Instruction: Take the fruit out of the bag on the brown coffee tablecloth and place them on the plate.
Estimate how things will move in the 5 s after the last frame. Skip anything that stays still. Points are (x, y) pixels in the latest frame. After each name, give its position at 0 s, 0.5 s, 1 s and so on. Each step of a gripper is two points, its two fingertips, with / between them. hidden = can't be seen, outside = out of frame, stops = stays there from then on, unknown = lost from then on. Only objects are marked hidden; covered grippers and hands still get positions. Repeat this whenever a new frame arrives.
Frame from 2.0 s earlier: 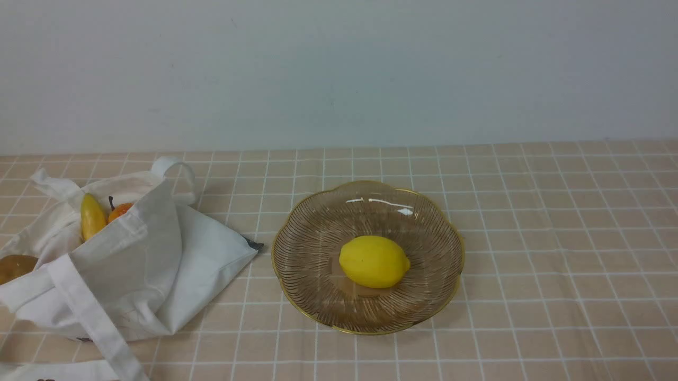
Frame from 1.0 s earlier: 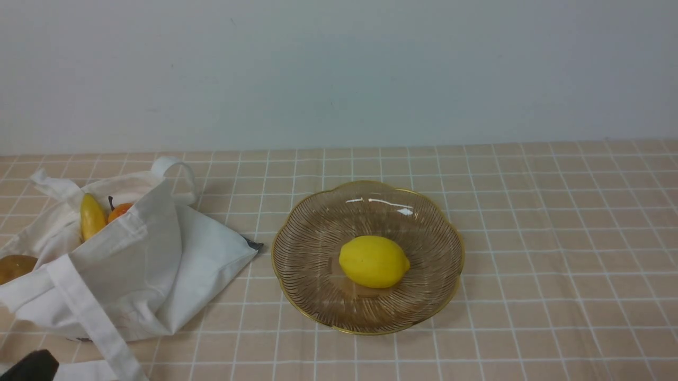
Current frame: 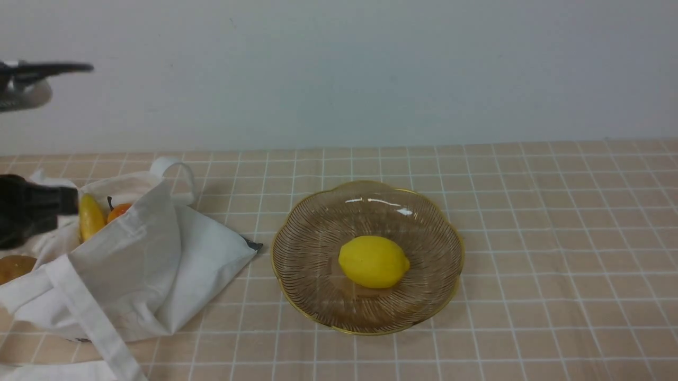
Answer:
brown kiwi: (15, 271) (15, 271) (15, 271) (11, 271) (7, 242) (44, 216) hidden (2, 259) (11, 267) stops
white cloth tote bag: (122, 262) (122, 262) (122, 262) (121, 262) (126, 254) (151, 254) (88, 271) (81, 278) stops
red-orange pear: (128, 225) (128, 225) (128, 225) (126, 225) (135, 226) (180, 230) (107, 246) (100, 250) (103, 249) (101, 249) (96, 249)
long yellow-green fruit: (93, 224) (93, 224) (93, 224) (91, 224) (94, 218) (136, 208) (61, 230) (56, 242) (63, 248) (61, 248) (58, 251)
red apple: hidden hidden hidden hidden (95, 257) (132, 253) (63, 275) (60, 287) (64, 293) (61, 293) (56, 293)
robot's left gripper: (46, 217)/(47, 217) outside outside/(21, 231) outside/(37, 257) outside/(23, 240) (48, 177)/(86, 175) outside outside/(23, 245) outside/(35, 250) outside/(29, 244) outside/(14, 258)

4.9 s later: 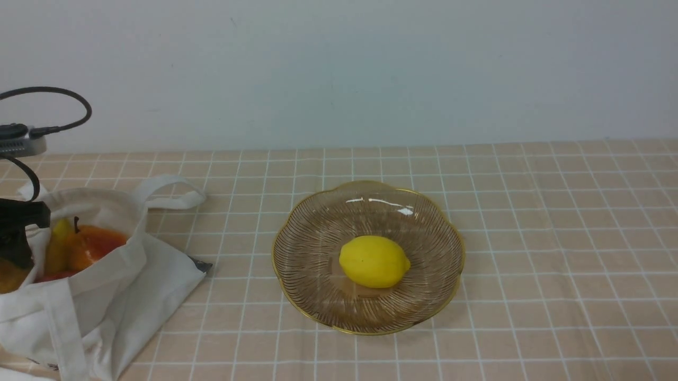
brown kiwi: (7, 274) (11, 253) (231, 161) (331, 267) (334, 270) (330, 272) stops
robot's left gripper: outside/(15, 258) outside/(8, 234) (211, 152)/(242, 153) (310, 260)/(349, 272) (256, 131)/(274, 137) (9, 96)/(9, 96) outside outside (42, 378)/(42, 378) outside outside

